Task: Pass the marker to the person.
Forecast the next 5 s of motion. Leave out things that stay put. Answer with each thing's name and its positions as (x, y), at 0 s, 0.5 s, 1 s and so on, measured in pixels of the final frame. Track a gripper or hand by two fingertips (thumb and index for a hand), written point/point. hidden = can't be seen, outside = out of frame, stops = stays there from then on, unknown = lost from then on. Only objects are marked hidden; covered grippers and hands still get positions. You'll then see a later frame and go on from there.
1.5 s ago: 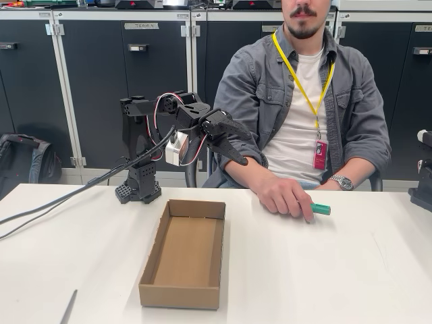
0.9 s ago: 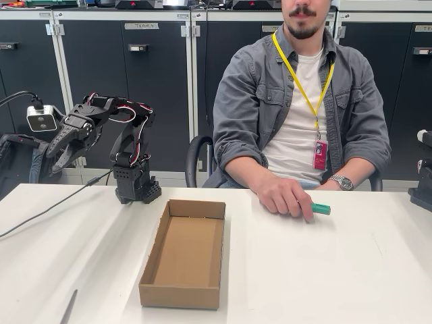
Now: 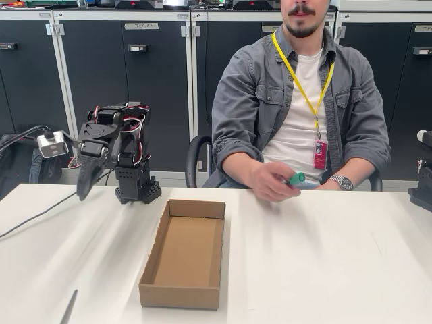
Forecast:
green-capped marker: (288, 181) (245, 211) (202, 242) (188, 254) (192, 253) stops
person's hand: (296, 177)/(300, 192) (278, 169)/(279, 185) (260, 162)/(258, 177) (287, 179)/(281, 189) (322, 191)/(317, 199) (322, 173)/(331, 182) (320, 131)/(337, 136) (316, 98)/(346, 104) (303, 102)/(362, 124) (291, 107)/(357, 129) (287, 112)/(355, 134)
gripper: (82, 203)/(81, 198) (127, 193)/(130, 183) (143, 192)/(150, 181) (176, 165)/(187, 150) (180, 185)/(199, 172) (171, 229)/(192, 222) (198, 235)/(219, 230) (192, 230)/(213, 228) (179, 248)/(203, 246) (187, 256)/(212, 253) (191, 263)/(214, 260)

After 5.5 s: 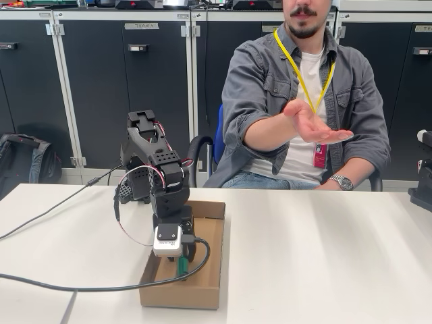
green-capped marker: (183, 253) (173, 254) (181, 234) (188, 179) (206, 108) (219, 68) (249, 87) (283, 124) (294, 142) (291, 151) (290, 154)
person's hand: (286, 112)/(352, 134) (285, 112)/(352, 134) (284, 111)/(352, 133) (281, 114)/(348, 135) (271, 122)/(340, 138) (258, 130)/(326, 145) (257, 134)/(325, 149) (259, 145)/(328, 160) (254, 157)/(324, 167) (249, 161)/(320, 163) (250, 161)/(321, 160)
gripper: (178, 264)/(194, 262) (176, 262)/(182, 262) (186, 240)/(193, 239) (195, 190)/(201, 188) (216, 101)/(221, 95) (227, 63)/(228, 55) (255, 93)/(254, 84) (291, 134)/(292, 128) (300, 142)/(303, 138) (295, 153)/(299, 148) (293, 157)/(300, 149)

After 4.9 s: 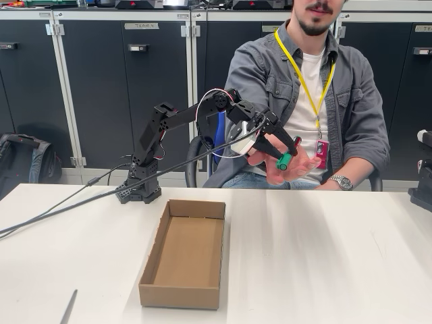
green-capped marker: (290, 153) (294, 156) (300, 160) (310, 165) (300, 196) (294, 199) stops
person's hand: (249, 161)/(321, 161) (253, 163)/(321, 159) (265, 167)/(326, 161) (303, 170)/(337, 159) (331, 202)/(317, 207) (326, 202)/(311, 213) stops
gripper: (293, 156)/(297, 151) (292, 157)/(312, 137) (292, 159)/(312, 137) (280, 167)/(303, 150) (271, 167)/(294, 150) (266, 166)/(290, 150) (263, 168)/(287, 152) (256, 168)/(281, 153) (250, 168)/(275, 155) (249, 167)/(273, 153) (247, 169)/(271, 155)

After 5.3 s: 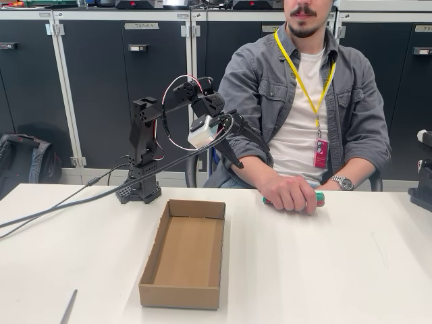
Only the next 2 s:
gripper: (246, 167)/(271, 153) (246, 167)/(271, 153) (241, 171)/(267, 156) (234, 167)/(259, 152) (233, 165)/(259, 150)

